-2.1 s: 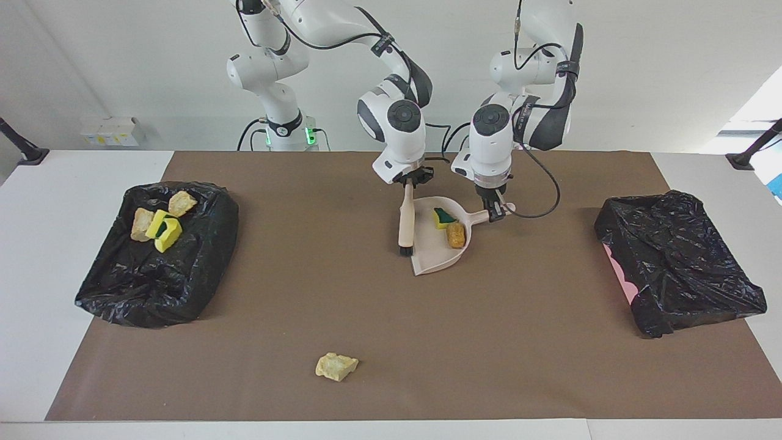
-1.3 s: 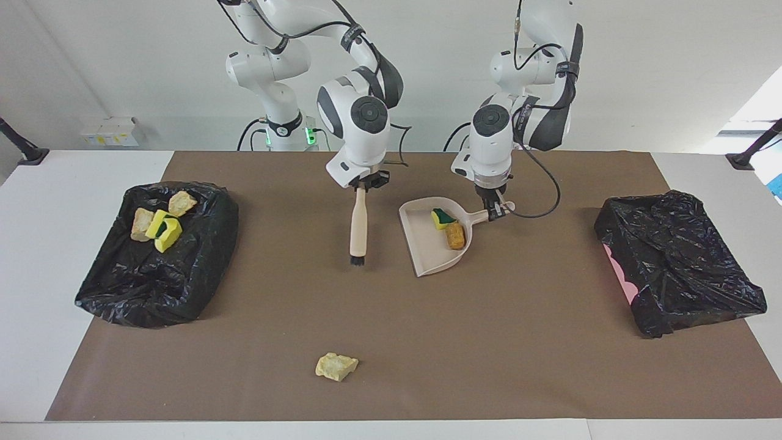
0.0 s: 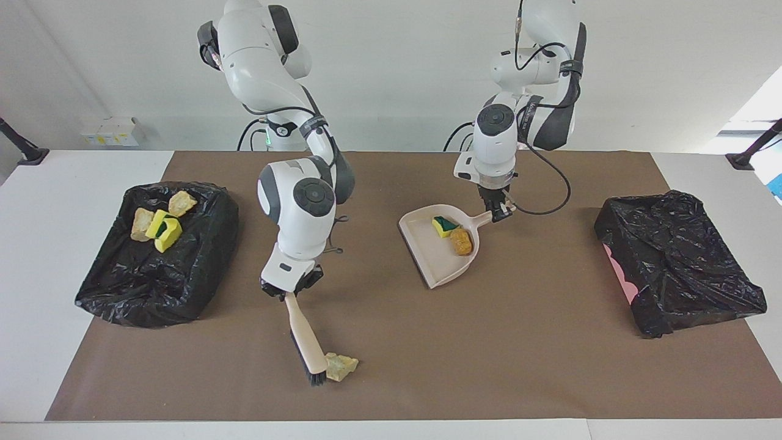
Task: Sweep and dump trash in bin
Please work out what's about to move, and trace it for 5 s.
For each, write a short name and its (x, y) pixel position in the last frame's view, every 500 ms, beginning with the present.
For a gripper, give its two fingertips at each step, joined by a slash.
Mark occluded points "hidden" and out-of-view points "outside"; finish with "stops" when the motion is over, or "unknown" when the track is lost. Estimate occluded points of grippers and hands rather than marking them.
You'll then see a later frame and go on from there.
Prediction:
beige hand brush: (304, 335) (308, 367) (320, 349) (342, 318) (386, 280) (407, 255) (390, 255) (376, 253) (389, 234) (408, 215) (408, 215)
beige dustpan: (442, 242) (444, 243) (446, 245) (450, 246) (450, 246) (449, 245) (453, 243) (489, 246) (571, 246) (679, 232) (720, 229)
pale yellow food scrap: (336, 365) (337, 365) (348, 352) (371, 318) (412, 285) (434, 260) (442, 248) (478, 249) (559, 248) (664, 233) (699, 229)
yellow and green sponge piece: (445, 226) (445, 227) (446, 229) (448, 230) (448, 230) (449, 229) (455, 226) (491, 228) (566, 228) (663, 215) (704, 210)
golden brown nugget: (461, 242) (462, 242) (465, 243) (468, 243) (468, 243) (468, 242) (472, 242) (509, 247) (591, 246) (698, 228) (739, 223)
robot's left gripper: (490, 213)/(496, 221) (490, 213)/(496, 221) (491, 212)/(498, 219) (493, 211)/(500, 218) (493, 211)/(500, 218) (493, 211)/(500, 218) (499, 213)/(505, 221) (530, 221)/(535, 229) (628, 217)/(637, 226) (737, 194)/(750, 201) outside
robot's right gripper: (281, 301)/(291, 298) (276, 338)/(286, 334) (285, 326)/(293, 320) (307, 298)/(314, 292) (355, 259)/(362, 254) (383, 232)/(388, 226) (357, 236)/(363, 231) (346, 227)/(354, 223) (379, 198)/(387, 197) (400, 191)/(409, 191) (391, 187)/(417, 188)

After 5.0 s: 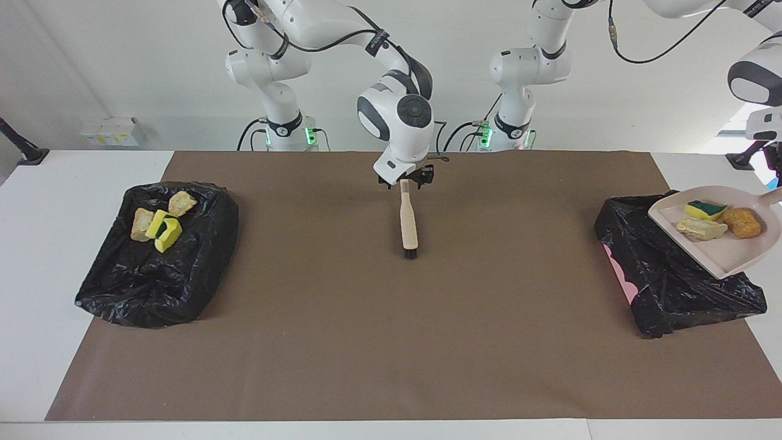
beige dustpan: (721, 229) (735, 217) (750, 216) (745, 218) (696, 231) (617, 254) (551, 279) (502, 309) (461, 323) (431, 325) (420, 322)
pale yellow food scrap: (700, 229) (706, 221) (661, 236) stops
yellow and green sponge piece: (705, 210) (708, 203) (699, 210) (686, 225) hidden (682, 224) stops
golden brown nugget: (740, 222) (742, 214) (699, 235) (699, 244) stops
robot's left gripper: outside outside outside outside (756, 180)/(769, 189) (661, 199)/(675, 206) (572, 217)/(585, 222) (496, 245)/(508, 246) (442, 264)/(455, 264) (420, 264)/(432, 264) (413, 265)/(425, 265)
robot's right gripper: (390, 187)/(417, 187) (345, 184)/(380, 185) (300, 182)/(338, 179) (246, 183)/(287, 178) (204, 181)/(246, 176) (192, 169)/(236, 165) (191, 164)/(235, 160) (182, 162)/(225, 159) (189, 152)/(231, 151) (188, 154)/(231, 153) (184, 162)/(227, 161)

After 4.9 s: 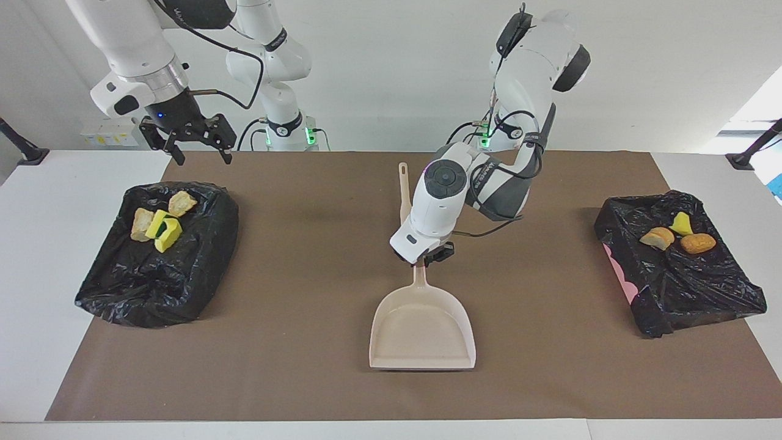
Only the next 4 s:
robot's left gripper: (414, 264)/(426, 265) (406, 264)/(418, 264) (405, 263)/(418, 264) (403, 261)/(429, 262) (445, 246)/(485, 246) (530, 203)/(575, 207) (582, 166)/(628, 170) (586, 147)/(633, 153) (594, 137)/(641, 142)

